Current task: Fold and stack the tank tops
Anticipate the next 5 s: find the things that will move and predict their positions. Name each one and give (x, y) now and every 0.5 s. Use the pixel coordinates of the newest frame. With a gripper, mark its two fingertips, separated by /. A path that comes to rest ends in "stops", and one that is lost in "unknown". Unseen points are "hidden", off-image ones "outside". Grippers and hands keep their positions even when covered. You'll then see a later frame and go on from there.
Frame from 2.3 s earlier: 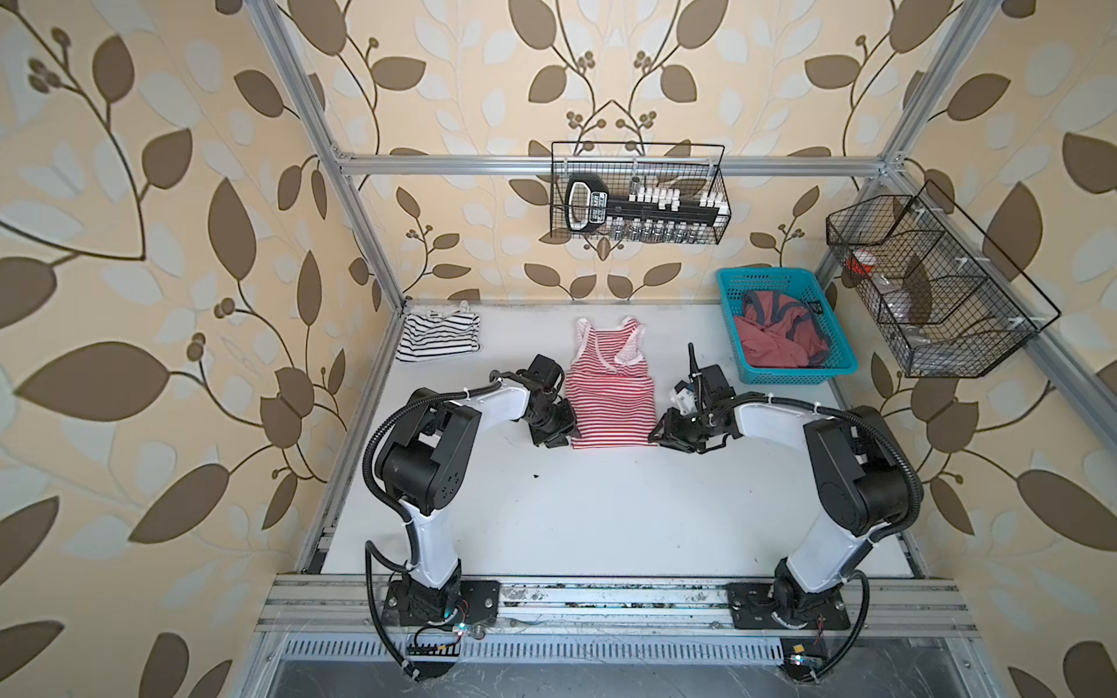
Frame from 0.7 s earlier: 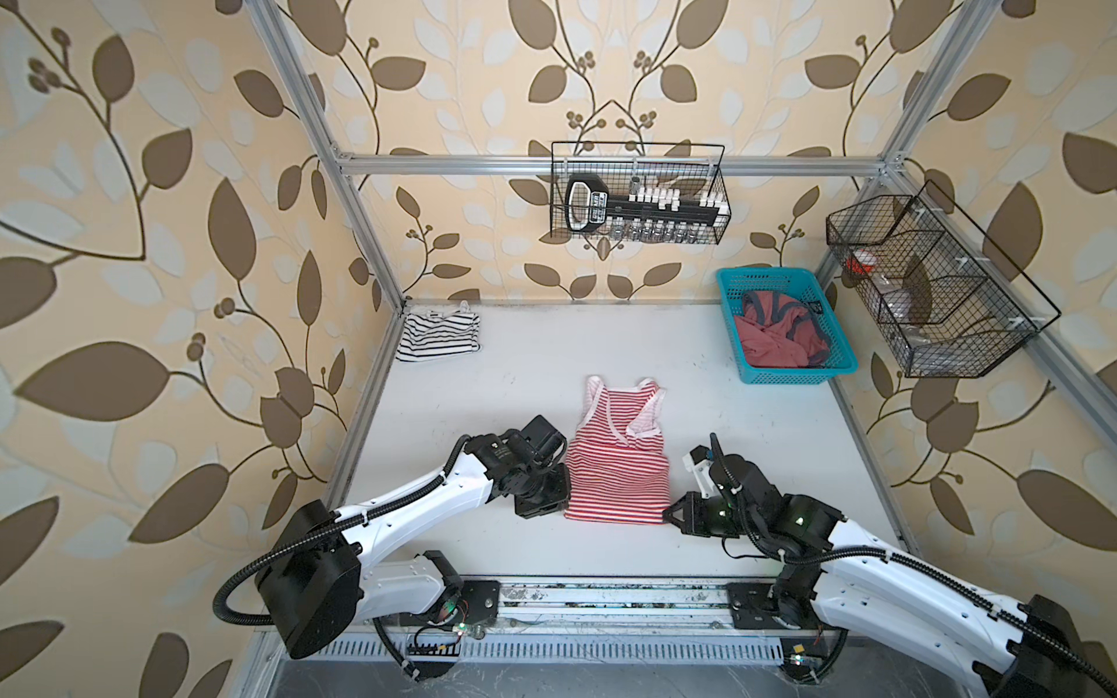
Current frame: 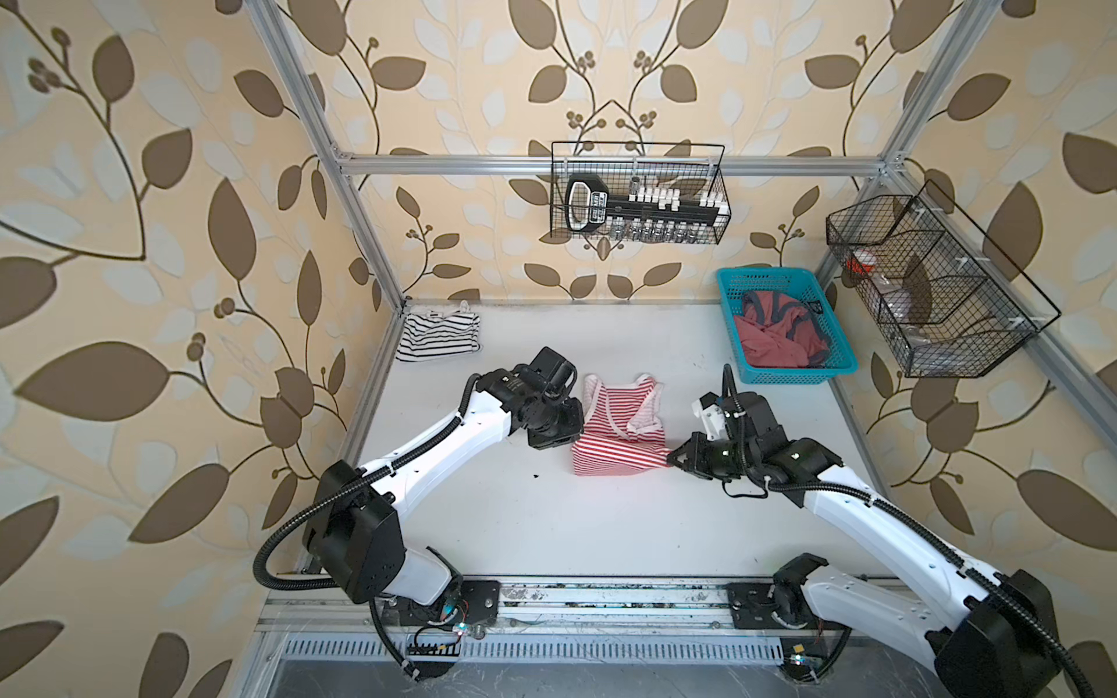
red and white striped tank top: (620, 429) (620, 417) (618, 407) (614, 387) stops
robot's left gripper: (576, 436)/(577, 436) (578, 407)/(578, 407) (577, 383)/(578, 383) (577, 362)/(579, 360) (565, 340)/(575, 333) (606, 372)/(608, 371) (596, 370)/(599, 368) (580, 354)/(589, 347) (555, 363)/(578, 354) (560, 391)/(584, 381) (586, 395)/(607, 387)
robot's right gripper: (668, 459)/(669, 459) (666, 421)/(666, 422) (654, 385)/(654, 385) (652, 369)/(654, 373) (657, 344)/(663, 354) (629, 373)/(630, 374) (632, 369)/(634, 371) (633, 368)/(636, 374) (642, 354)/(648, 364) (651, 381)/(662, 391) (645, 384)/(656, 393)

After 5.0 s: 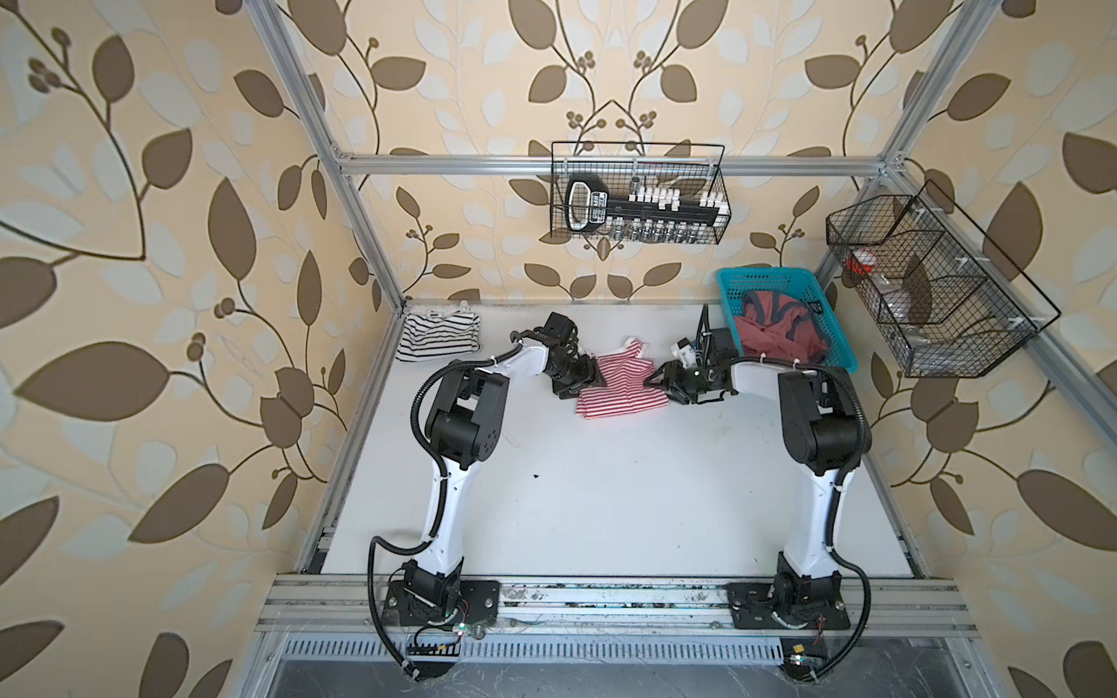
red and white striped tank top: (620, 384) (618, 382) (571, 364) (523, 345) (492, 335) (478, 330) (461, 332) (447, 330) stops
robot's left gripper: (586, 395)/(607, 387) (591, 391)/(591, 391) (538, 366)/(539, 366) (499, 343)/(500, 343) (471, 317)/(472, 317) (457, 311)/(458, 311) (440, 313)/(442, 313) (425, 320)/(426, 320) (401, 332)/(427, 329) (398, 324)/(429, 317) (422, 279)/(467, 270)
robot's right gripper: (645, 384)/(656, 393) (644, 385)/(654, 394) (666, 377)/(677, 386) (654, 387)/(664, 396) (646, 396)/(656, 404) (640, 394)/(650, 402) (634, 397)/(644, 404) (624, 397)/(636, 405) (614, 404)/(626, 410) (616, 407)/(629, 413) (695, 355)/(719, 363)

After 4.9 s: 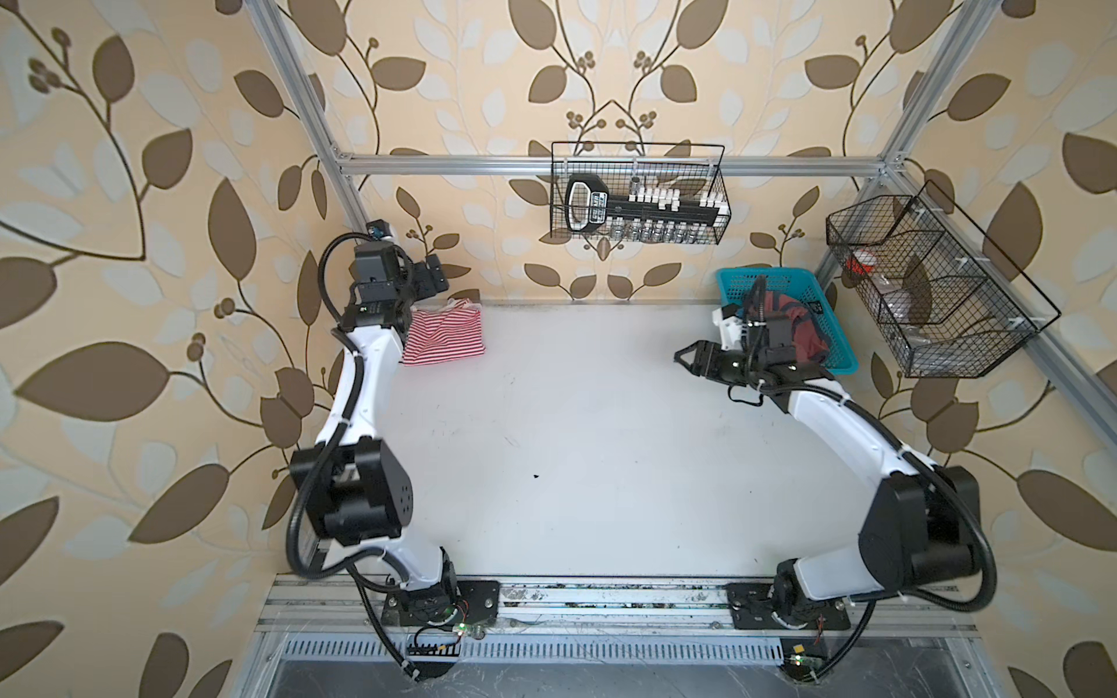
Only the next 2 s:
robot's left gripper: (398, 277)/(441, 265) (439, 414)/(481, 406) stops
robot's right gripper: (676, 356)/(694, 362) (726, 392)/(769, 397) (727, 395)/(769, 397) (726, 406)/(769, 407) (725, 405)/(768, 405)

